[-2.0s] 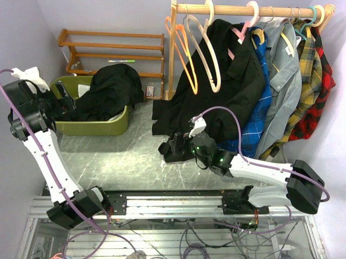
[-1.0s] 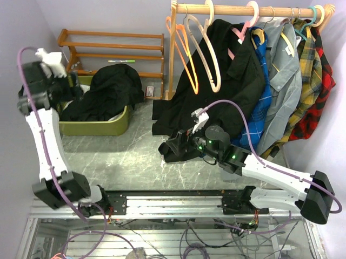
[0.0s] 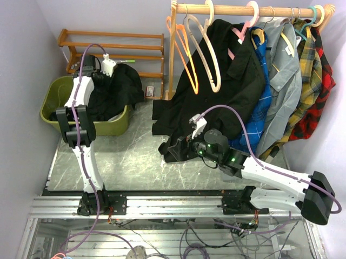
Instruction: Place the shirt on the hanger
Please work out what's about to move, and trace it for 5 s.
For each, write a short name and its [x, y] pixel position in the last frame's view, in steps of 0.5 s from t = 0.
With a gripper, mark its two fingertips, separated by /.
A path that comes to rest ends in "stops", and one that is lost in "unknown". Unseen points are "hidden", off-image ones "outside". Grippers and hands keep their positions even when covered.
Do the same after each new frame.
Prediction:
black button-up shirt: [105, 96] [99, 82] [95, 71] [97, 75] [106, 85] [109, 85] [109, 87] [108, 88] [108, 84] [130, 91] [139, 149]
robot's left gripper: [109, 90]/[111, 91] [97, 56]/[97, 56] [76, 20]/[76, 20] [72, 4]/[72, 4] [84, 16]/[84, 16] [89, 21]/[89, 22] [88, 22]/[88, 22] [88, 23]/[89, 23] [89, 26]/[90, 27] [85, 13]/[87, 14] [155, 116]/[156, 117]
robot's right gripper: [168, 148]/[183, 138] [160, 153]/[169, 138] [147, 152]/[157, 130] [161, 143]/[177, 121] [146, 135]/[161, 115] [135, 144]/[147, 121] [131, 133]/[145, 116] [135, 127]/[149, 109] [139, 95]/[140, 95] [196, 53]/[197, 52] [164, 128]/[165, 127]

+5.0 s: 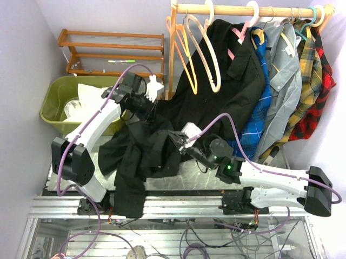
black button-up shirt: [139, 155] [147, 156] [149, 156] [149, 156] [140, 137] [137, 136] [139, 136] stops
robot's left gripper: [153, 118]/[154, 119] [129, 107]/[138, 117] [136, 121]/[142, 133] [143, 129]/[143, 129] [126, 73]/[126, 73] [108, 68]/[109, 71] [118, 75]/[126, 90] [143, 102]/[152, 113] [150, 109]/[159, 119] [153, 113]/[162, 123] [150, 113]/[159, 122]
robot's right gripper: [166, 131]/[167, 130] [189, 145]/[190, 145] [194, 146]/[195, 146] [197, 149]/[198, 149] [183, 138]/[184, 138] [167, 128]/[168, 128] [173, 122]/[173, 122] [176, 118]/[177, 119] [177, 118]/[178, 118] [177, 116]/[178, 116] [179, 127]/[193, 129]

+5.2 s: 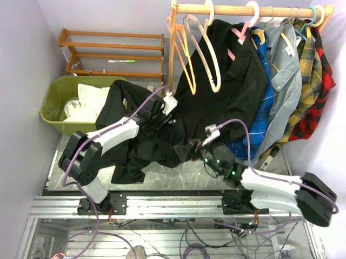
beige plastic hanger: [205, 50] [205, 50] [205, 50] [206, 46] [209, 41] [212, 78] [215, 116] [214, 147] [210, 157] [209, 153] [207, 150]
robot's left gripper: [152, 113]/[160, 121] [156, 117]/[163, 125] [155, 118]/[163, 125] [158, 121]/[161, 123] [159, 123]/[159, 123] [161, 111]/[161, 111] [161, 114]/[169, 123] [155, 117]/[162, 125] [159, 119]/[159, 119] [161, 116]/[166, 121] [161, 117]/[161, 117]
robot's right gripper: [175, 145]/[189, 139] [202, 105]/[226, 100] [202, 56]/[227, 56] [210, 56]/[217, 56] [213, 52]/[214, 52] [235, 81]/[236, 81] [232, 133]/[233, 133] [228, 156]/[229, 156] [223, 166]/[224, 166] [222, 161]/[223, 161] [219, 159]/[220, 158]

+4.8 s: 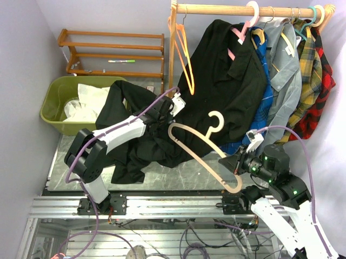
beige plastic hanger: [207, 152] [206, 146] [207, 143] [206, 141] [198, 139] [192, 134] [187, 129] [175, 126] [171, 119] [174, 116] [169, 121]
robot's left gripper: [163, 118]/[163, 118] [163, 110]/[163, 110] [161, 110]/[168, 118] [162, 113]/[162, 113] [164, 102]/[164, 102] [167, 99]/[167, 99] [170, 101]/[170, 101] [167, 109]/[167, 109] [165, 117]/[165, 117] [146, 104]/[156, 119] [161, 87]/[163, 104]
robot's right gripper: [220, 160]/[221, 160] [217, 156]/[218, 156] [219, 152]/[220, 152] [219, 152]/[219, 152] [210, 149]/[210, 149] [204, 143]/[204, 143] [199, 137]/[199, 137] [183, 133]/[184, 133] [178, 128]/[178, 128] [181, 123]/[181, 123] [176, 128]/[176, 128]

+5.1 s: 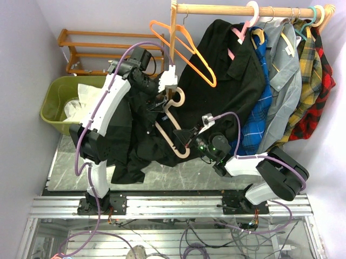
beige plastic hanger: [167, 122] [168, 123] [166, 125] [167, 118] [160, 102] [154, 94] [153, 97] [153, 98] [152, 98] [154, 101] [155, 104]
robot's left gripper: [166, 94]/[165, 111] [163, 95]/[159, 111] [159, 104]/[157, 113] [155, 111]/[155, 111] [144, 94]/[144, 95] [142, 97]/[142, 98] [142, 100]/[142, 100] [142, 101]/[142, 101] [142, 101]/[142, 101] [141, 103]/[141, 103] [142, 103]/[142, 104]
robot's right gripper: [175, 130]/[175, 129] [175, 131]/[176, 131] [175, 133]/[176, 132] [176, 133]/[182, 128] [198, 134]/[207, 127] [180, 133]/[189, 130] [172, 129]/[179, 127] [173, 128]/[179, 126] [173, 127]/[173, 127] [198, 114]/[198, 114] [205, 108]/[206, 108]

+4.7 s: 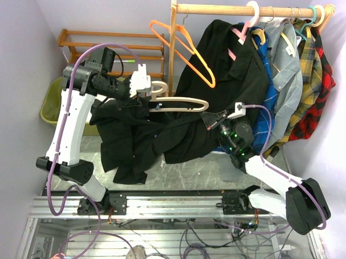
black button-up shirt: [139, 132] [142, 131] [149, 125] [156, 118] [151, 127] [146, 140] [142, 150] [143, 153] [144, 153] [145, 154] [147, 152]
beige plastic hanger: [155, 103] [156, 105] [159, 94] [162, 83] [157, 93] [154, 106] [153, 119] [157, 128] [159, 130] [161, 133] [168, 129]
orange plastic hanger: [184, 50] [184, 50] [186, 50] [188, 51] [186, 51] [182, 52] [178, 51] [179, 53] [176, 52] stops
robot's left gripper: [142, 103]/[142, 104] [142, 106]/[142, 106] [150, 105]/[150, 106] [147, 87]/[147, 88] [133, 99]/[133, 100] [137, 104]/[137, 104] [142, 121]/[142, 121] [144, 128]/[144, 128] [146, 129]/[146, 130] [148, 132]/[148, 133] [150, 129]/[150, 129]
robot's right gripper: [202, 112]/[202, 112] [207, 106]/[208, 106] [203, 107]/[203, 107] [171, 116]/[171, 116] [155, 95]/[156, 95] [151, 120]/[157, 116] [187, 146]/[202, 126] [190, 149]/[202, 126] [189, 143]/[200, 120] [180, 144]/[183, 129] [179, 141]/[179, 140]

